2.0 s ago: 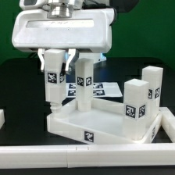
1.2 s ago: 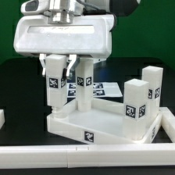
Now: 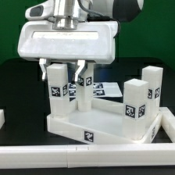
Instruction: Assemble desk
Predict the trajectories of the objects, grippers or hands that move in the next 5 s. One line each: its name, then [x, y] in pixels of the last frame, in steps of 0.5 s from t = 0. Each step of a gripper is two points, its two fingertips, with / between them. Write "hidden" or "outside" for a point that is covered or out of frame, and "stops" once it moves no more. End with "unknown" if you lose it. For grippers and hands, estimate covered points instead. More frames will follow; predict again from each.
white desk leg: [58, 94] [58, 94] [58, 94] [58, 94] [57, 94] [71, 102] [78, 103] [85, 104] [86, 104] [86, 104] [83, 105]
white desk leg: [84, 85] [84, 85] [84, 85] [84, 85] [84, 85] [58, 90] [54, 92] [50, 94] stops
white desk leg: [151, 95] [151, 95] [151, 95] [151, 95] [151, 95] [121, 82] [109, 81] [97, 79] [95, 79] [95, 79] [97, 79]
white desk leg: [135, 110] [135, 110] [135, 110] [135, 110] [136, 110] [146, 93] [139, 90] [131, 87] [130, 86] [130, 86] [132, 87]
white desk top: [105, 123] [105, 123] [105, 123] [105, 123] [106, 123] [100, 119] [95, 118] [90, 117] stops
gripper: [49, 81]/[72, 83] [43, 72]/[72, 73] [53, 73]/[81, 72] [41, 76]/[69, 75] [48, 76]/[63, 76] [62, 83]/[70, 84] [79, 84]/[81, 87] [75, 84]/[97, 87] [72, 85]/[107, 85] [77, 87]/[104, 85] [76, 86]/[90, 87]

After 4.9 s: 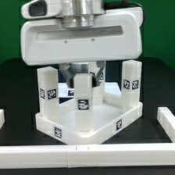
white desk leg: [84, 105] [83, 105] [84, 106] [82, 106] [80, 106] [79, 107] [77, 108] [76, 109] [75, 109] [75, 108] [74, 108]
white desk leg: [49, 95] [50, 95] [51, 95] [51, 95] [51, 95] [53, 95] [56, 94] [60, 94] stops
white desk leg: [97, 79] [100, 80] [104, 81] [105, 81] [106, 81] [111, 82] [118, 84] [126, 86] [128, 86] stops
white desk leg: [131, 87] [134, 88] [138, 90] [138, 90] [138, 90] [141, 92] [147, 96] [152, 99] [153, 100] stops
white desk top: [90, 118] [92, 119] [94, 120] [94, 120] [94, 120] [96, 121] [100, 122] [104, 123] stops
gripper: [75, 87]/[90, 86] [74, 87]/[82, 89] [71, 88]/[91, 90] [68, 91]/[102, 89] [62, 91]/[96, 87] [70, 89]/[86, 88] [76, 88]/[85, 90] [76, 88]/[84, 90] [71, 90]/[100, 91] [53, 92]/[90, 90] [56, 94]/[85, 91]

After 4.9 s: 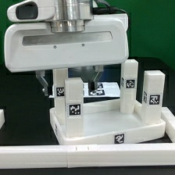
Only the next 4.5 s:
white desk leg: [74, 108] [72, 109] [80, 108] [81, 107] [83, 108] [84, 109] [84, 109] [83, 109] [80, 109] [77, 109]
white desk leg: [61, 94] [61, 94] [62, 95] [62, 94] [61, 94] [61, 94] [61, 94] [61, 94] [64, 94] [69, 92]
white desk leg: [129, 86] [129, 86] [127, 85] [126, 85] [121, 84] [122, 84] [122, 84] [122, 84] [130, 87] [141, 90]
white desk leg: [153, 100] [153, 100] [155, 97] [154, 96] [151, 94] [152, 95] [152, 95] [152, 94] [156, 99] [162, 106]
white desk top: [105, 124] [105, 124] [106, 123] [106, 122] [104, 121] [104, 121] [104, 121] [104, 122] [108, 124] [114, 127]
gripper: [53, 94]/[88, 91] [64, 92]/[80, 92] [77, 90]/[85, 93] [82, 89]/[84, 92] [86, 90]/[82, 95] [82, 88]/[92, 95] [69, 90]/[99, 92] [72, 92]/[94, 94] [76, 89]/[82, 93] [77, 90]/[73, 94]

